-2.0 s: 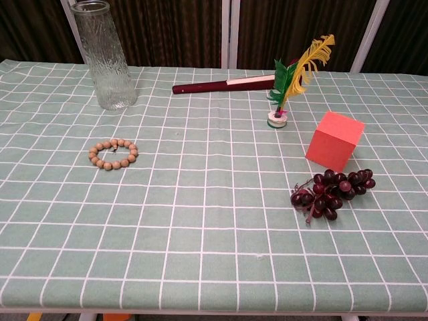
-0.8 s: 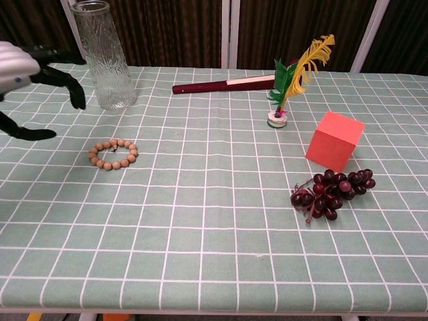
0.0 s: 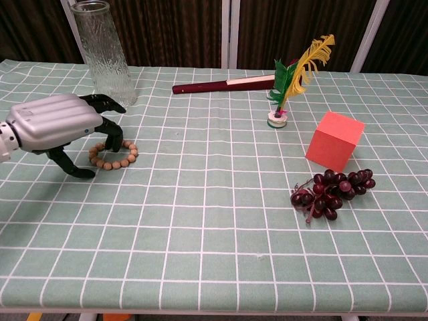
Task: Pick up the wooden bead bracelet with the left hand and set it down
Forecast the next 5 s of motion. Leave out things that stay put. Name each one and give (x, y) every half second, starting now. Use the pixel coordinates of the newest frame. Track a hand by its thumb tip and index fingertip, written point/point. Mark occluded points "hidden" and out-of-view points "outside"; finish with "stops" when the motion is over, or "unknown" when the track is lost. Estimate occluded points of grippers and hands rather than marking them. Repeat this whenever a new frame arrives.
wooden bead bracelet: (114, 154) (114, 154) (110, 154) (108, 144) (108, 118) (98, 101) (107, 96) (111, 97) (107, 99) (98, 100) (99, 99)
five-fingered robot hand: (94, 175)/(115, 150) (97, 171)/(108, 158) (100, 169)/(106, 160) (102, 145)/(102, 138) (97, 104)/(99, 103) (82, 64)/(103, 84) (79, 63)/(108, 81) (88, 71)/(111, 83) (98, 84)/(105, 85) (94, 86)/(98, 85) (90, 81)/(99, 85)

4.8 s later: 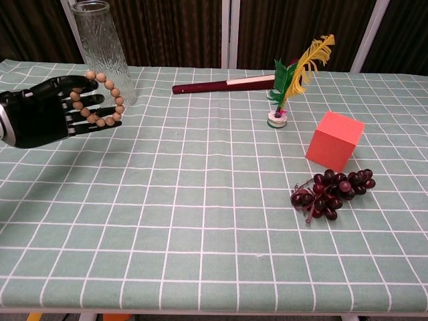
wooden bead bracelet: (97, 99) (102, 100) (97, 99) (97, 95) (99, 101) (100, 105) (100, 106) (99, 103) (106, 101) (106, 96) (108, 118)
five-fingered robot hand: (90, 82)/(98, 84) (92, 81)/(101, 86) (89, 78)/(96, 85) (69, 51)/(94, 81) (80, 66)/(95, 86) (90, 80)/(97, 91) (89, 82)/(95, 91) (81, 80)/(96, 88) (81, 90)/(112, 87) (76, 70)/(117, 87) (80, 72)/(110, 88)

